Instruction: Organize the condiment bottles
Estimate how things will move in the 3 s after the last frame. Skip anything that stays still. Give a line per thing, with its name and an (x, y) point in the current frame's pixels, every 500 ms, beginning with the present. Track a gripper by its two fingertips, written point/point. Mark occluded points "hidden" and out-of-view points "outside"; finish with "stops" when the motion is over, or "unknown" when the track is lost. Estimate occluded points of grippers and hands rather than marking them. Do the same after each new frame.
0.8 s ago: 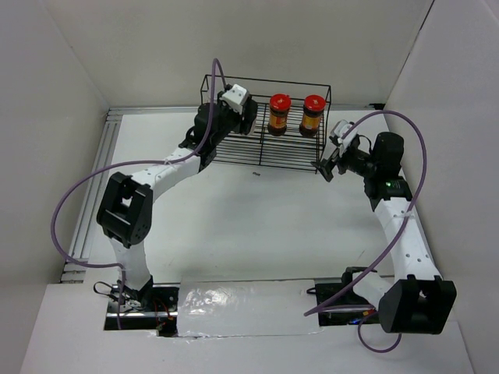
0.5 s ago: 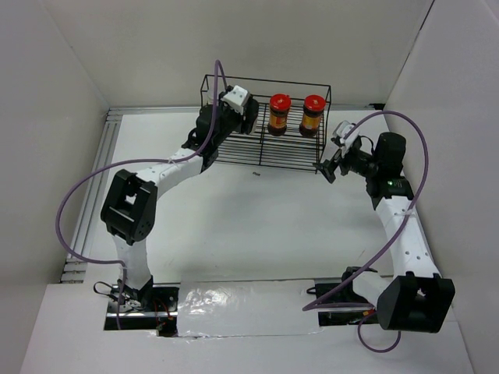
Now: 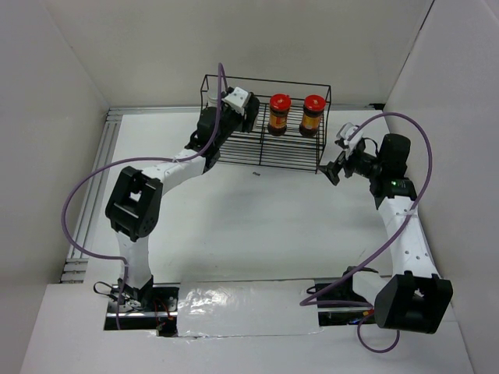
robot's left gripper: (241, 101)/(257, 110) (241, 105)/(256, 114) (237, 98)/(259, 110) (232, 98)/(254, 111) (184, 145)/(210, 158) (159, 198)/(182, 209) (156, 200)/(179, 209)
robot's right gripper: (317, 166)/(335, 143) (319, 168)/(336, 145) (318, 168)/(335, 145) (317, 168)/(334, 147) (333, 157)/(358, 152) (342, 169)/(367, 177) (344, 172)/(368, 183)

